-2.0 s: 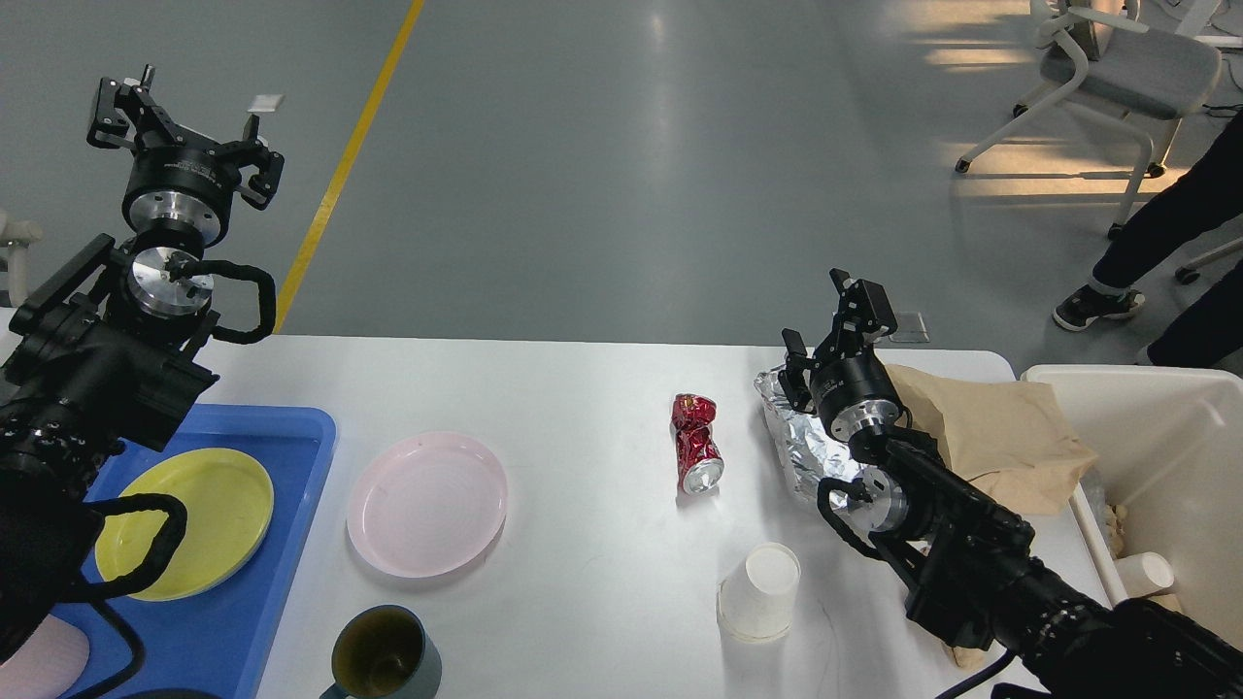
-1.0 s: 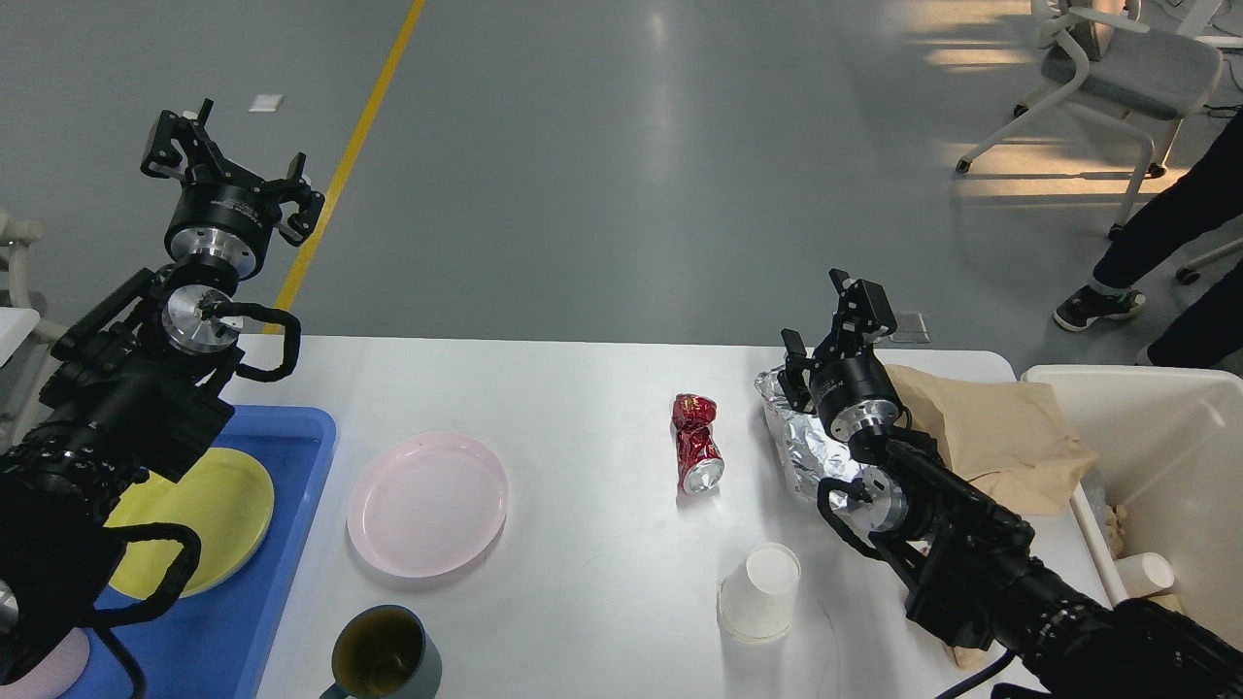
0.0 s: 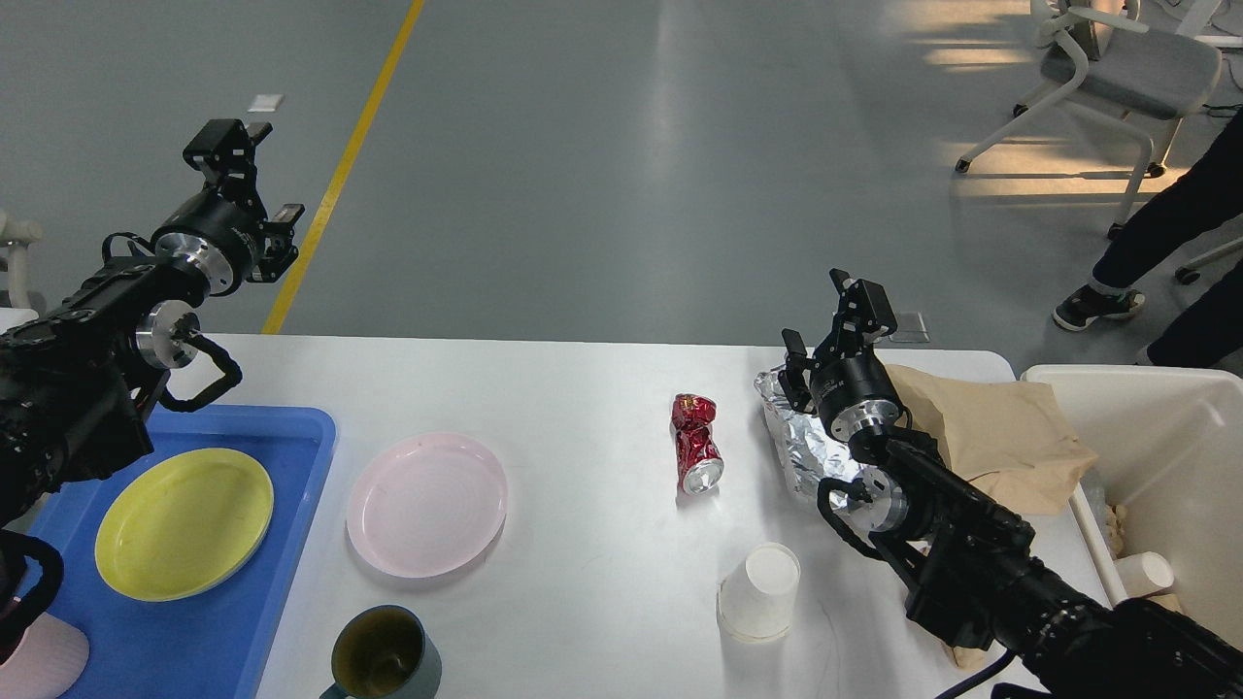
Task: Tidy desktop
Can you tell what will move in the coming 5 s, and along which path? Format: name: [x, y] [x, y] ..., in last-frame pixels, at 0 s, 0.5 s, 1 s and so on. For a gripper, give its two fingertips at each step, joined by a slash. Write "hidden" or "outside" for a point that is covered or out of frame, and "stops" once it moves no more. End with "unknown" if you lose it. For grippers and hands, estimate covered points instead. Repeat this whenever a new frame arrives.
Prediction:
robot's left gripper: [264, 134]/[292, 207] [253, 163]/[269, 236] [258, 170]/[270, 242] [284, 183]/[294, 255] [275, 185]/[274, 255] [324, 183]/[282, 235] [343, 257]/[279, 295] [342, 296]/[262, 320] [355, 341]/[262, 353] [415, 446]/[315, 425] [430, 556]/[331, 522]

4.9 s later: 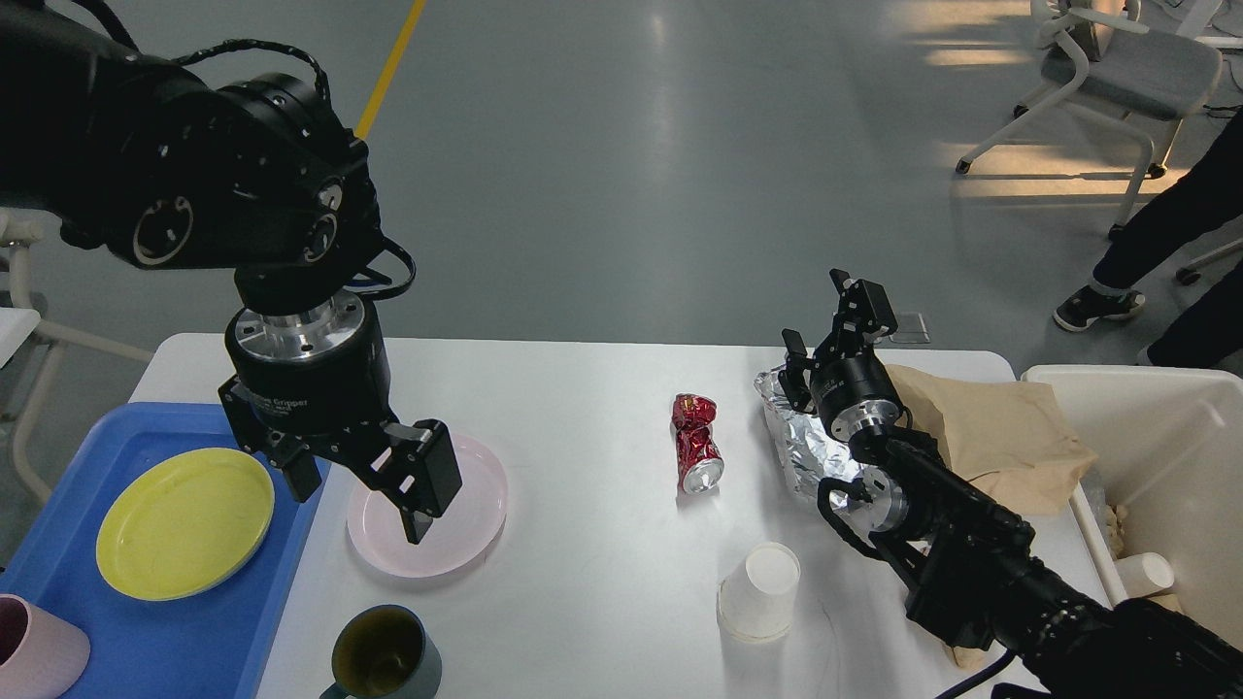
robot's left gripper: [425, 525]/[324, 488] [463, 593]/[371, 565] [499, 606]/[414, 587] [466, 608]/[379, 595] [468, 619]/[384, 609] [466, 635]/[382, 627] [462, 633]/[378, 628] [471, 636]/[391, 633] [471, 642]/[408, 639] [454, 653]/[424, 651] [432, 669]/[422, 669]

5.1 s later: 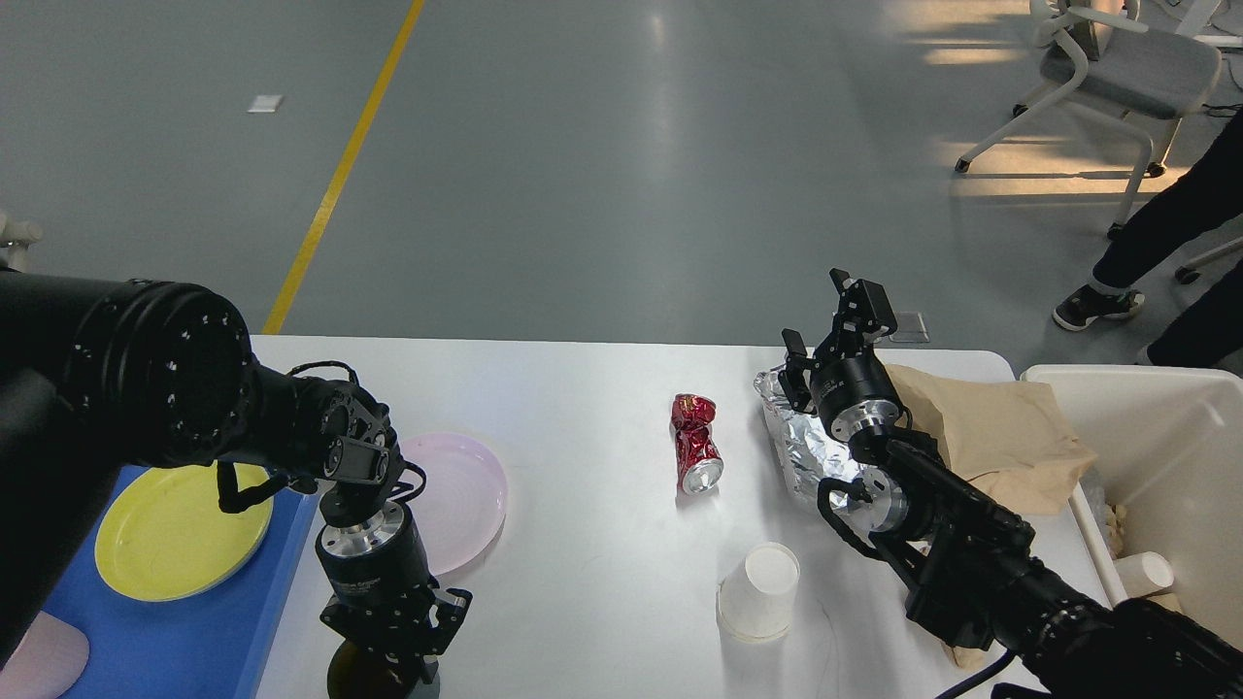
dark teal mug: [383, 672] [379, 672] [379, 666] [375, 635] [308, 592] [203, 596] [161, 621] [162, 641] [163, 650] stops
robot's left gripper: [430, 669]/[421, 669] [416, 665]/[416, 665] [414, 658]/[414, 658] [410, 604]/[410, 604] [347, 555]/[347, 555] [232, 559]/[232, 559] [195, 580]/[195, 580] [192, 607]/[192, 607] [181, 637]/[179, 638] [200, 636]/[161, 650] [212, 625]/[130, 652]

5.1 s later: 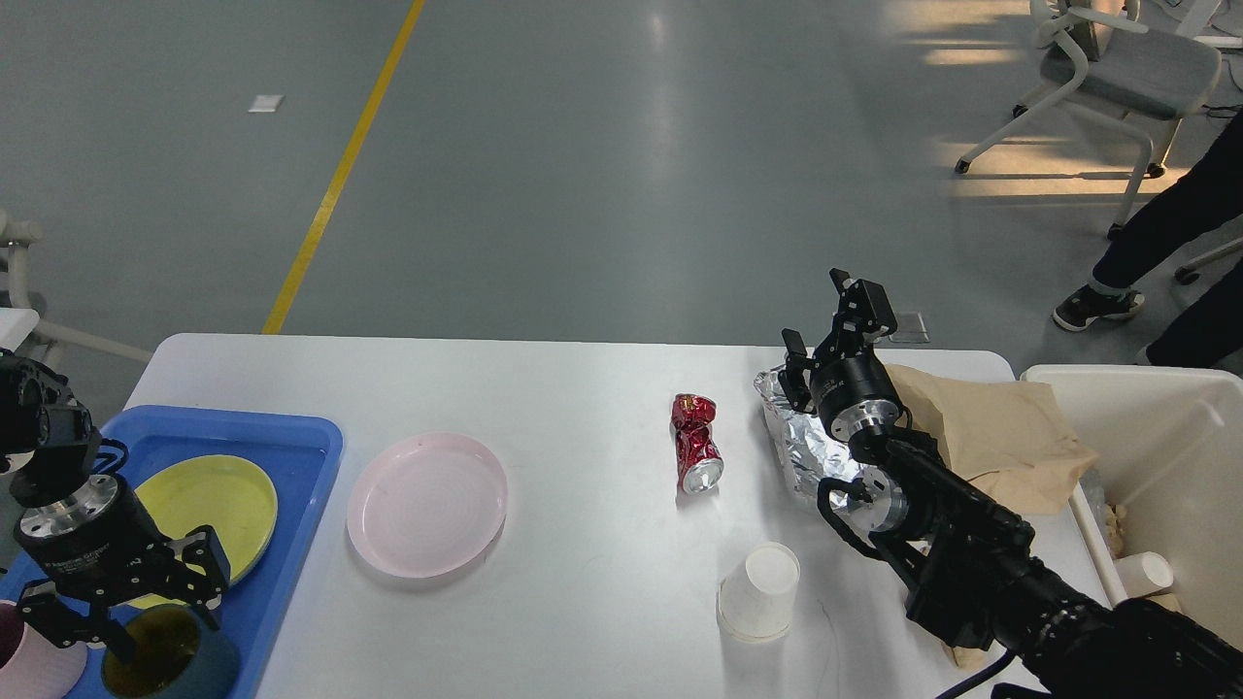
robot's left gripper: [215, 620]/[127, 649] [213, 500]/[114, 529] [285, 307]/[188, 321] [433, 352]/[344, 347] [478, 437]/[394, 420] [462, 537]/[389, 525] [444, 534]/[375, 541] [389, 530]/[317, 549] [355, 512]/[288, 556] [370, 514]/[313, 564] [370, 529]/[315, 576]

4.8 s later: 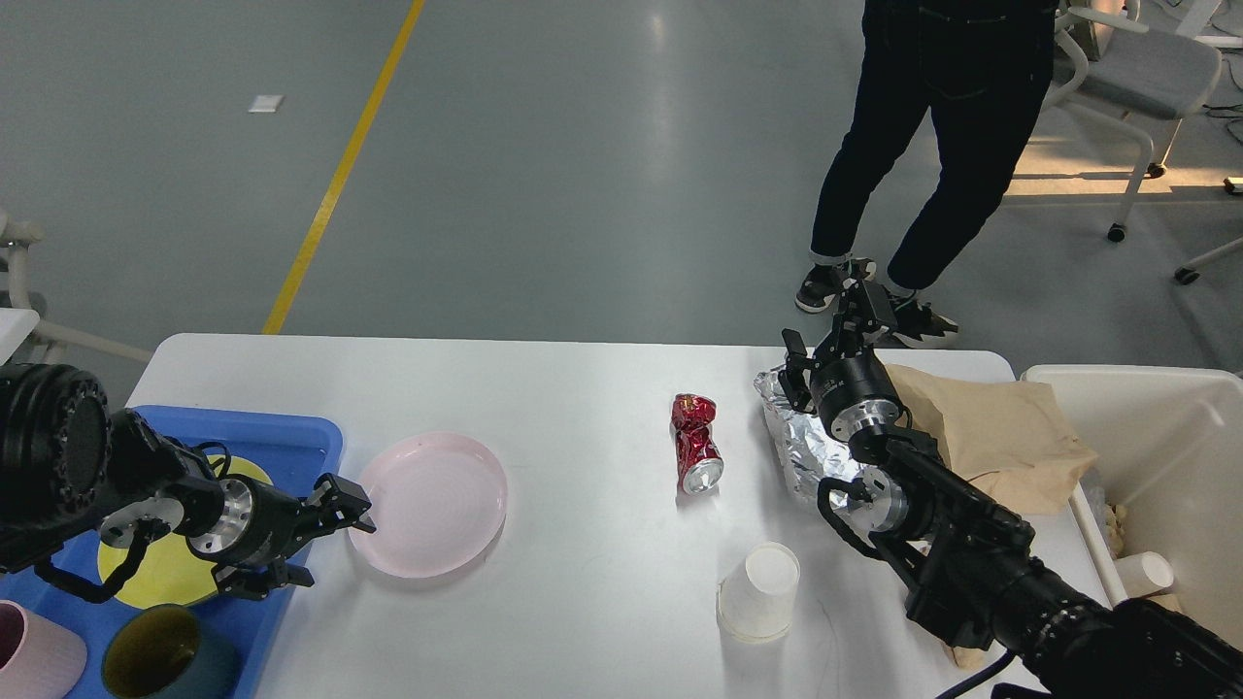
pink plate: [427, 507] [427, 507] [427, 507] [430, 509] [433, 512] [431, 526] [443, 515] [440, 510] [335, 485] [198, 481] [173, 497]
robot's left gripper: [364, 524]/[307, 571] [371, 526]/[318, 571] [379, 533]/[341, 567] [361, 553]/[334, 576] [356, 557]/[340, 570] [352, 564]/[352, 564] [361, 552]/[361, 552] [375, 543]/[375, 543] [232, 510]/[232, 510] [71, 515]/[71, 515] [64, 522]/[64, 522]

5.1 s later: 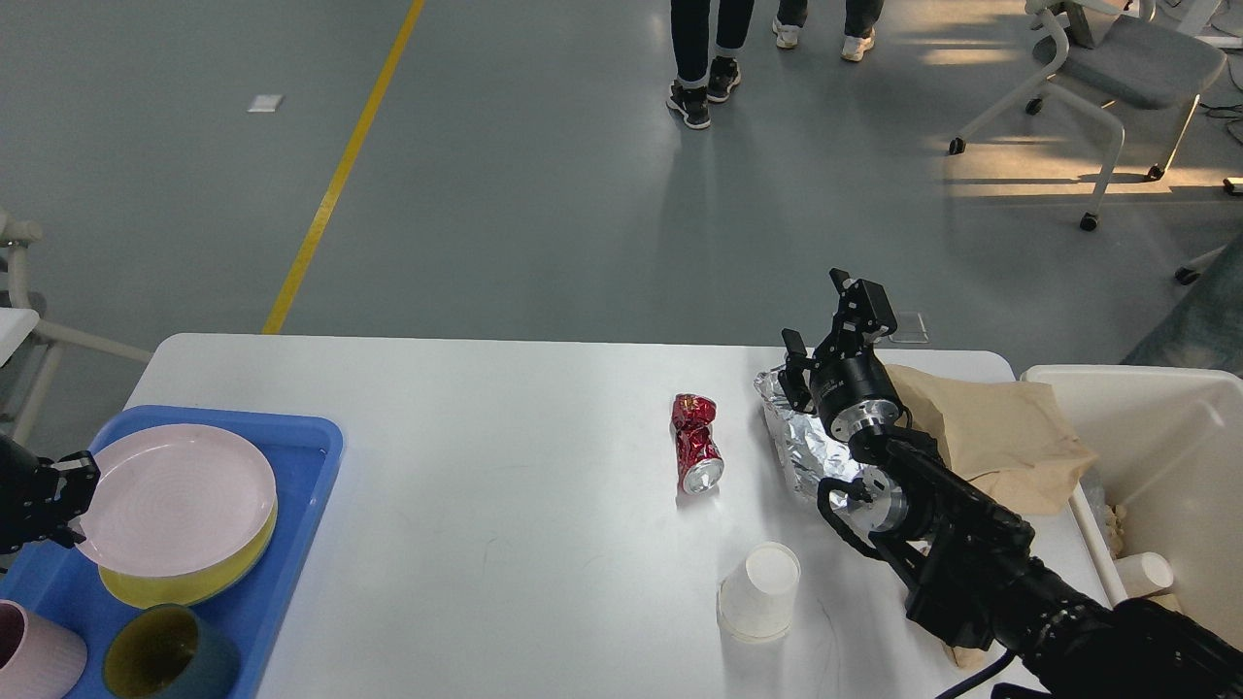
pink plate: [175, 501] [183, 526] [188, 532] stops
robot's left gripper: [66, 530]/[66, 530] [78, 560]/[76, 560] [97, 550]/[59, 571] [121, 505]/[30, 555] [221, 377]/[141, 426] [414, 135]/[374, 205] outside/[315, 16] outside/[328, 50] outside/[354, 83] [288, 56]/[337, 134] [302, 206]/[359, 264]

